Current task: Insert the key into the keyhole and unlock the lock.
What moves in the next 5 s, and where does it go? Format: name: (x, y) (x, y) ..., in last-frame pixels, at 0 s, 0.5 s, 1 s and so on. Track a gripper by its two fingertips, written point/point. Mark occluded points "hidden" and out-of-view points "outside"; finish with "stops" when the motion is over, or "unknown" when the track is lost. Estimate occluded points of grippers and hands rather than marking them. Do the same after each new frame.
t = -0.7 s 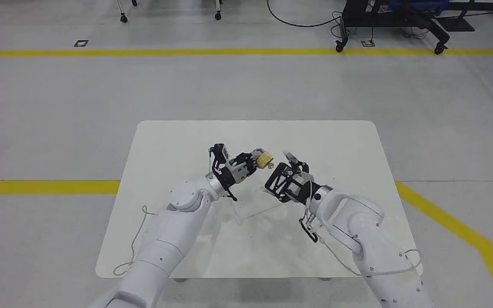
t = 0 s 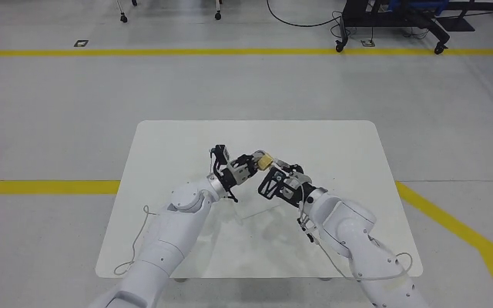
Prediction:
brass padlock: (263, 160) (260, 157) (257, 153) (254, 150) (256, 158) (257, 165) (259, 169) (261, 169) (265, 169) stops
small silver key: (270, 167) (268, 163) (265, 159) (262, 155) (263, 164) (264, 171) (267, 176) (269, 177) (273, 176) stops
robot's left gripper: (266, 153)/(266, 153) (267, 155)/(267, 155) (267, 155)/(267, 154) (256, 144)/(256, 143) (262, 155)/(262, 155) (260, 158)/(260, 158) (262, 162)/(262, 162) (264, 163)/(264, 163) (263, 161)/(263, 160) stops
robot's right gripper: (265, 179)/(279, 158) (270, 171)/(272, 169) (272, 169)/(273, 168) (266, 182)/(293, 152) (265, 201)/(283, 158) (263, 196)/(274, 165) (264, 188)/(271, 169) (268, 177)/(268, 177) (270, 177)/(271, 176) (278, 175)/(278, 174) (277, 186)/(308, 154)

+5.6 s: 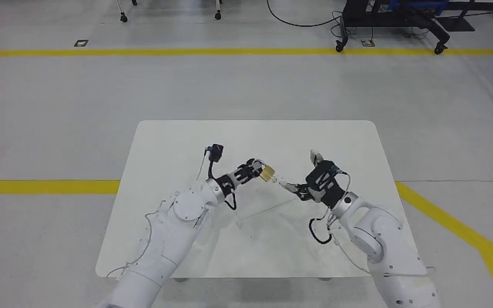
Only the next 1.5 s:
brass padlock: (266, 172) (259, 178) (256, 180) (255, 179)
small silver key: (273, 179) (265, 185) (261, 187) (261, 186)
robot's left gripper: (261, 163)/(262, 163) (259, 177)/(264, 177) (229, 156)/(255, 159) (187, 139)/(228, 153)
robot's right gripper: (278, 186)/(312, 152) (308, 167)/(345, 145) (317, 167)/(349, 149) (317, 166)/(349, 149)

